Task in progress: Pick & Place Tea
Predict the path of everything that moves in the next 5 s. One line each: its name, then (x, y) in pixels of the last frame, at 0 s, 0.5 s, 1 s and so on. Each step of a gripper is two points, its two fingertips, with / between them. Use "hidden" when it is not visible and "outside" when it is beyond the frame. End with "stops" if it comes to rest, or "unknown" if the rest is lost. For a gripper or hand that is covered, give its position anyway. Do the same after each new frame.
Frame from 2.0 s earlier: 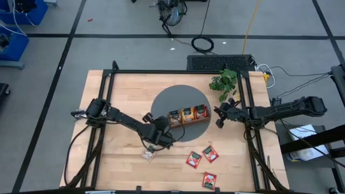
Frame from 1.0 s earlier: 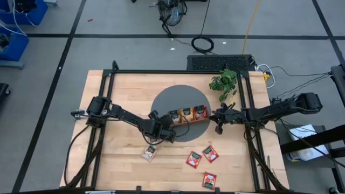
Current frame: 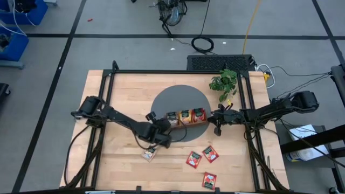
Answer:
robot's left gripper: (165, 121)/(165, 122) (165, 133)/(165, 134) (168, 141)/(168, 141) (167, 130)/(167, 131) (166, 126)/(167, 126) (169, 138)/(170, 138) (180, 159)/(180, 159) (193, 164)/(193, 164) (191, 162)/(191, 163) (190, 162)/(189, 163) (186, 165)/(186, 165)
robot's right gripper: (205, 119)/(205, 119) (205, 124)/(205, 124) (206, 125)/(206, 125) (206, 125)/(206, 125) (206, 125)/(206, 125) (205, 130)/(205, 130) (207, 149)/(207, 149) (208, 162)/(208, 162) (200, 161)/(200, 161) (195, 162)/(195, 162) (195, 160)/(195, 160)

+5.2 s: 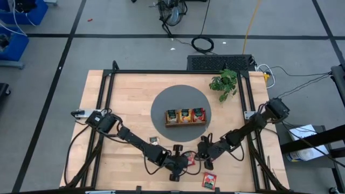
red tea packet: (189, 159) (189, 158) (190, 157) (191, 156) (193, 155) hidden (199, 115) stops
robot's left gripper: (184, 164)/(184, 164) (184, 162)/(184, 163) (184, 162)/(184, 162) (186, 159)/(185, 160) (186, 161)/(185, 163) (182, 164)/(182, 166) (182, 163)/(181, 164) (182, 162)/(181, 164) (182, 162)/(181, 163) (182, 162)/(181, 163) (162, 161)/(162, 163)
robot's right gripper: (194, 157)/(194, 157) (193, 157)/(193, 155) (192, 155)/(193, 153) (193, 156)/(194, 154) (193, 154)/(193, 154) (196, 129)/(196, 129) (199, 116)/(199, 116) (200, 116)/(200, 116) (200, 115)/(200, 114) (199, 115)/(200, 111) (197, 132)/(196, 127)

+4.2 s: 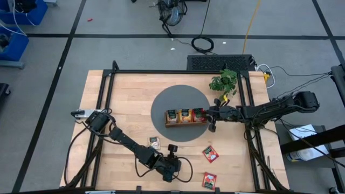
beige tea packet: (154, 143) (154, 143) (154, 143) (156, 144) (157, 145) (158, 145) hidden hidden hidden (174, 148) (177, 147)
robot's left gripper: (182, 162)/(181, 163) (178, 162)/(178, 163) (152, 160)/(153, 162) (147, 158)/(148, 159) (155, 156)/(155, 158) (156, 146)/(157, 147) (166, 153)/(166, 154) (177, 155)/(177, 157) (168, 154)/(168, 156) (170, 153)/(170, 155) (174, 154)/(174, 155)
robot's right gripper: (200, 114)/(201, 112) (197, 115)/(198, 109) (194, 142)/(193, 141) (183, 156)/(183, 155) (182, 156)/(182, 155) (185, 162)/(184, 161) (184, 159)/(183, 158) (184, 155)/(184, 155) (183, 150)/(183, 148) stops

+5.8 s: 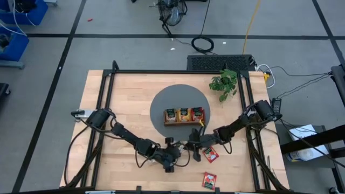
beige tea packet: (181, 148) (180, 155) (180, 157) (181, 157) (181, 157) (180, 156) (179, 154) (180, 153) (180, 153) (179, 146) (173, 124)
robot's left gripper: (179, 155)/(179, 157) (174, 165)/(174, 167) (174, 157)/(174, 160) (179, 153)/(179, 164) (180, 158)/(180, 158) (178, 158)/(178, 158) (179, 153)/(179, 153) (178, 153)/(178, 153) (178, 153)/(178, 153) (172, 153)/(173, 160) (162, 167)/(162, 167)
robot's right gripper: (182, 148)/(182, 147) (183, 154)/(183, 154) (184, 155)/(184, 155) (184, 156)/(184, 156) (184, 155)/(184, 155) (189, 154)/(188, 148) (185, 154)/(184, 147) (181, 154)/(180, 149) (181, 154)/(181, 154) (180, 147)/(180, 147) (175, 122)/(175, 122)

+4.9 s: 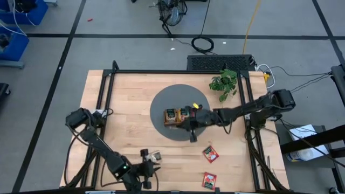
red tea packet: (210, 154) (210, 154) (210, 154) (210, 154) (210, 154) (210, 154) (210, 154) (210, 154) (210, 154) (208, 155) (203, 155)
beige tea packet: (173, 126) (172, 115) stops
robot's left gripper: (161, 164)/(162, 167) (163, 165)/(163, 166) (163, 165)/(163, 166) (163, 165)/(163, 166) (163, 165)/(163, 167) (162, 165)/(162, 167) (162, 165)/(162, 167) (174, 170)/(174, 171) (187, 167)/(187, 167) stops
robot's right gripper: (176, 127)/(176, 127) (175, 114)/(175, 114) (173, 115)/(173, 115) (172, 115)/(172, 115) (171, 118)/(171, 118) (171, 118)/(171, 117) (172, 116)/(172, 113) (204, 149)/(204, 149) (212, 156)/(212, 156) (214, 154)/(214, 154) (205, 152)/(205, 152)

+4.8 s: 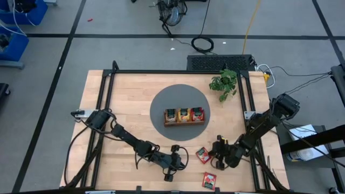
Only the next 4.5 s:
red tea packet: (204, 155) (202, 156) (200, 156) (198, 157) (196, 156) (194, 155) (191, 158) (193, 158) (195, 157) (196, 158)
robot's left gripper: (186, 167)/(185, 168) (187, 164)/(187, 165) (186, 166)/(186, 167) (184, 169)/(184, 170) (185, 166)/(185, 167) (189, 159)/(189, 160) (187, 165)/(187, 166) (188, 160)/(188, 161) (188, 156)/(188, 156) (188, 164)/(188, 165)
robot's right gripper: (208, 155)/(208, 155) (202, 153)/(202, 153) (208, 155)/(208, 155) (207, 158)/(207, 158) (202, 161)/(202, 161) (201, 158)/(201, 158) (194, 157)/(194, 157) (195, 158)/(195, 158) (195, 162)/(195, 162) (201, 154)/(201, 154)

